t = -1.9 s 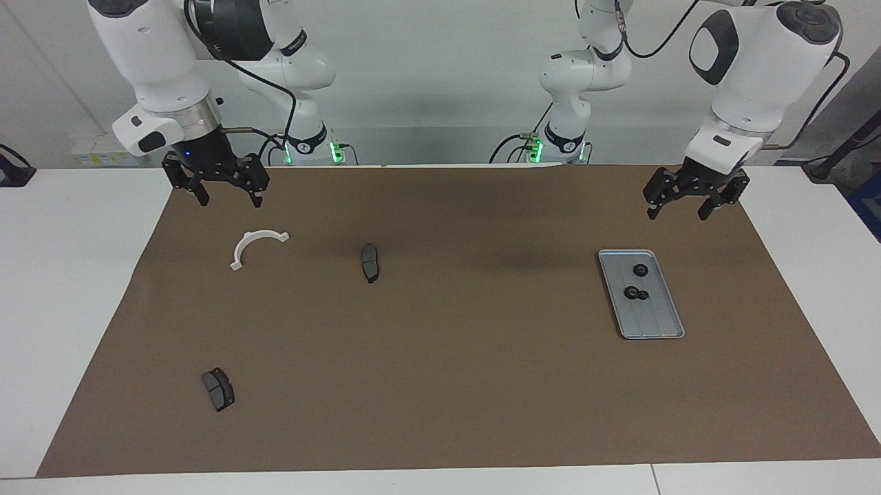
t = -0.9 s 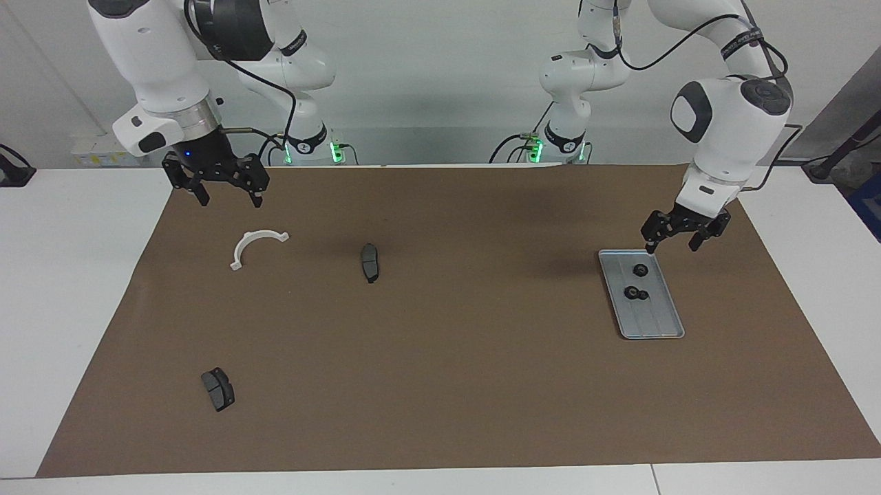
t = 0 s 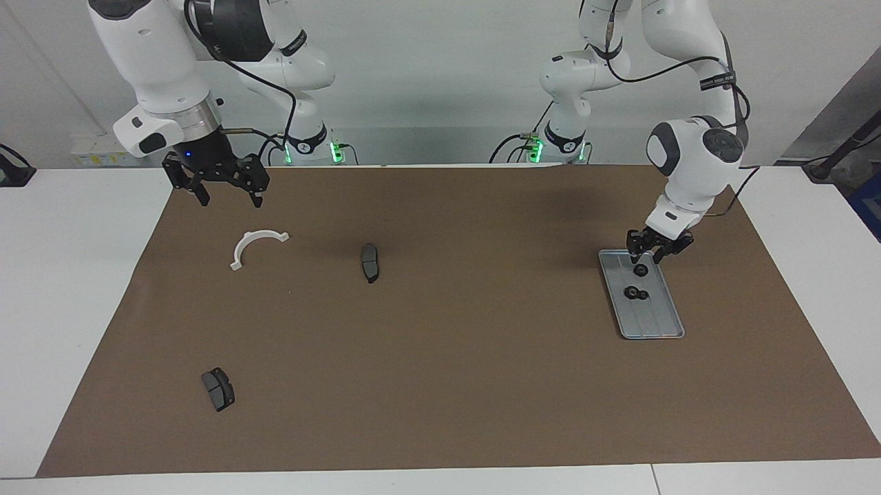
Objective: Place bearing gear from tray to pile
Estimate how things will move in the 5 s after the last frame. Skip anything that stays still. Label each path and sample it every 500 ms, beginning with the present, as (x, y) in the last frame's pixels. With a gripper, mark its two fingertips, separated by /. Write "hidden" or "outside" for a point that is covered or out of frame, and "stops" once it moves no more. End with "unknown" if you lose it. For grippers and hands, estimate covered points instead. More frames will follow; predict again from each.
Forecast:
black bearing gear: (640, 269) (640, 269) (640, 269) (640, 269) (628, 270) (591, 268) (512, 262) (476, 261) stops
robot's left gripper: (634, 263)/(655, 262) (631, 269)/(654, 269) (627, 272)/(648, 272) (631, 272)/(644, 272) (638, 273)/(651, 272) (546, 267)/(558, 263) (482, 260)/(494, 257) (466, 266)/(495, 258) (566, 292)/(597, 280) (633, 289)/(668, 283) (632, 291)/(657, 281)
robot's right gripper: (207, 203)/(256, 204) (207, 203)/(256, 204) (207, 203)/(256, 204) (207, 203)/(256, 204) (209, 203)/(257, 205) (210, 205)/(258, 207) (210, 206)/(259, 208) (253, 212)/(300, 213) (350, 234)/(393, 236) (416, 249)/(454, 255) (453, 253)/(488, 261)

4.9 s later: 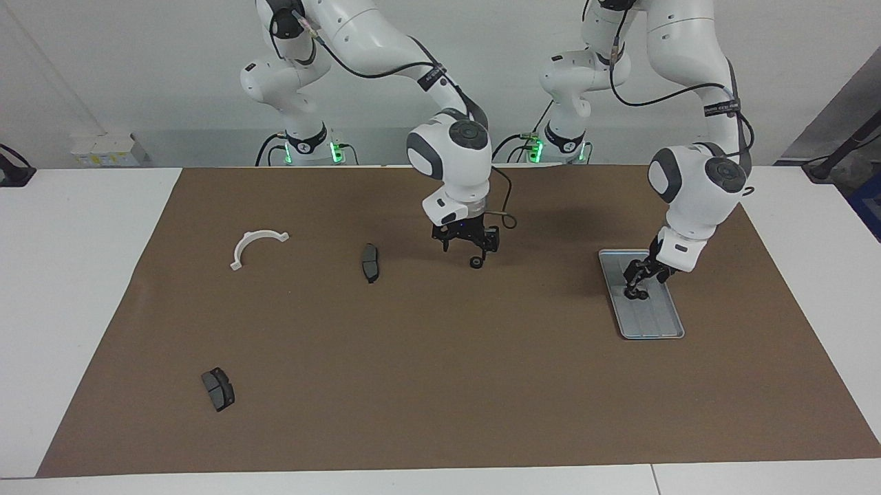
black bearing gear: (476, 261) (476, 261) (476, 261) (475, 262) (461, 267) (416, 264) (348, 268) (282, 280) (256, 287) (241, 292) (241, 292)
black bearing gear: (630, 292) (630, 292) (630, 292) (632, 294) (633, 296) (633, 297) (633, 297) (626, 297) (584, 295) (525, 285) (480, 269)
robot's left gripper: (633, 289)/(660, 281) (626, 299)/(642, 281) (621, 298)/(630, 285) (624, 296)/(629, 289) (627, 296)/(631, 290) (627, 298)/(634, 287) (630, 300)/(637, 290) (630, 300)/(636, 292) (609, 303)/(615, 294) (515, 287)/(524, 280) (472, 268)/(485, 264)
robot's right gripper: (449, 251)/(484, 259) (458, 259)/(491, 267) (461, 262)/(488, 268) (465, 266)/(482, 270) (462, 271)/(474, 273) (408, 267)/(421, 270) (336, 274)/(350, 276) (267, 284)/(281, 285) (233, 291)/(247, 292) (229, 293)/(249, 295) (221, 295)/(261, 295)

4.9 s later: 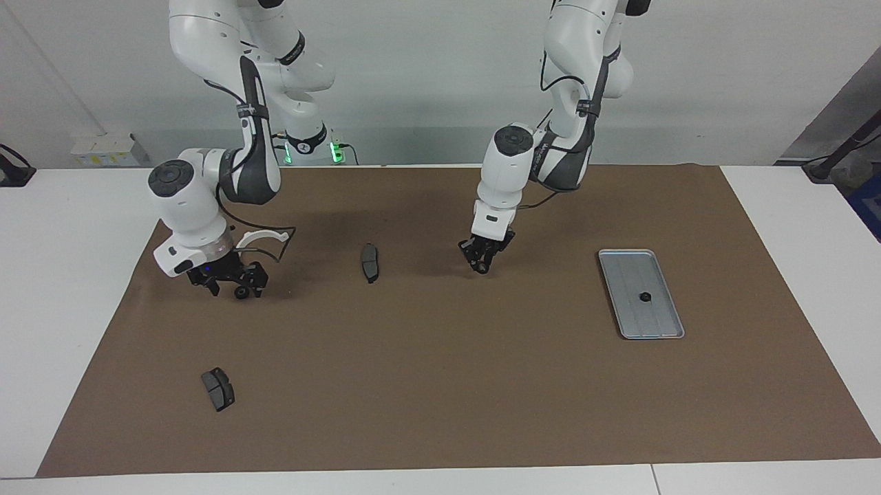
black bearing gear: (480, 268) (480, 272) (480, 272) (480, 272) (480, 272) (480, 272) (480, 272) (480, 273) (474, 279) (416, 285) (341, 282)
smaller black bearing gear: (646, 297) (646, 297) (646, 297) (646, 297) (646, 297) (646, 297) (645, 297) (639, 298) (617, 303) (551, 296) (498, 282)
robot's left gripper: (475, 269)/(486, 265) (470, 272)/(498, 262) (559, 296)/(586, 284) (626, 291)/(656, 285) (644, 291)/(668, 288) (638, 297)/(658, 295) (640, 299)/(652, 298) (642, 300)/(650, 299) (616, 306)/(625, 304) (552, 302)/(560, 299) (484, 281)/(492, 279)
robot's right gripper: (218, 294)/(258, 295) (256, 292)/(297, 295) (351, 277)/(390, 281) (426, 272)/(464, 274) (457, 273)/(493, 275) (469, 271)/(495, 272) (475, 274)/(495, 273) (472, 277)/(492, 277) (470, 283)/(483, 283) (411, 295)/(425, 296) (328, 286)/(342, 287)

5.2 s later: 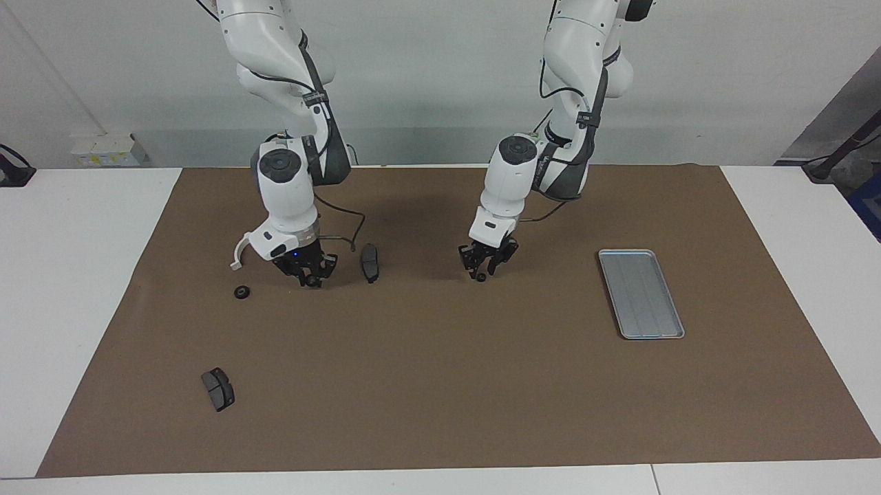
smaller black bearing gear: (480, 276) (480, 276) (480, 276) (480, 276) (480, 276) (480, 276) (480, 276) (480, 276) (481, 278) (439, 289) (352, 311)
robot's left gripper: (473, 278)/(488, 275) (510, 290)/(542, 278) (594, 265)/(629, 256) (634, 209)/(671, 200) (655, 192)/(696, 185) (652, 198)/(693, 192) (643, 199)/(684, 194) (647, 198)/(688, 192) (655, 198)/(695, 191) stops
robot's right gripper: (305, 284)/(319, 285) (283, 280)/(306, 281) (302, 276)/(341, 276) (376, 265)/(415, 264) (429, 263)/(467, 262) (462, 273)/(497, 272) (472, 273)/(498, 272) (472, 279)/(494, 278) (480, 278)/(489, 278) (446, 288)/(456, 288) (345, 313)/(356, 313)

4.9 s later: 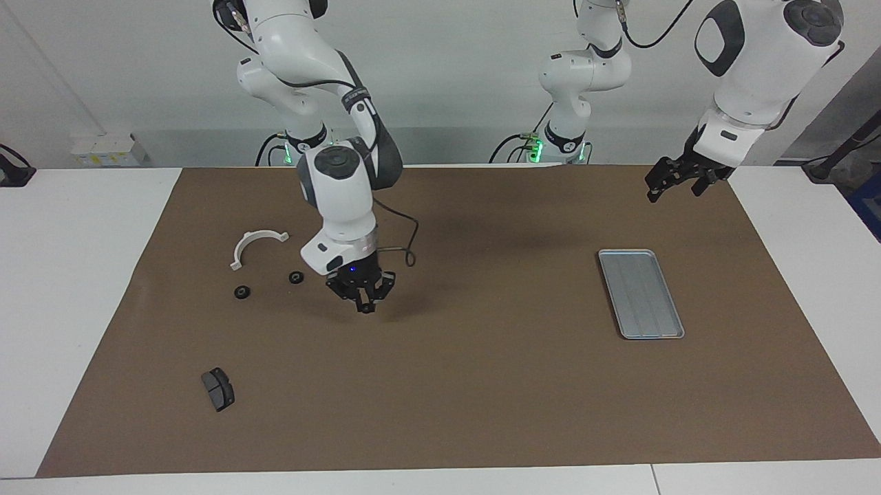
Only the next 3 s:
smaller black bearing gear: (366, 308) (286, 323) (277, 337) stops
robot's right gripper: (360, 310)/(370, 310) (282, 324)/(292, 324) (266, 336)/(281, 337) (231, 320)/(272, 323) (203, 232)/(248, 235) (159, 187)/(207, 191) (171, 189)/(219, 193)

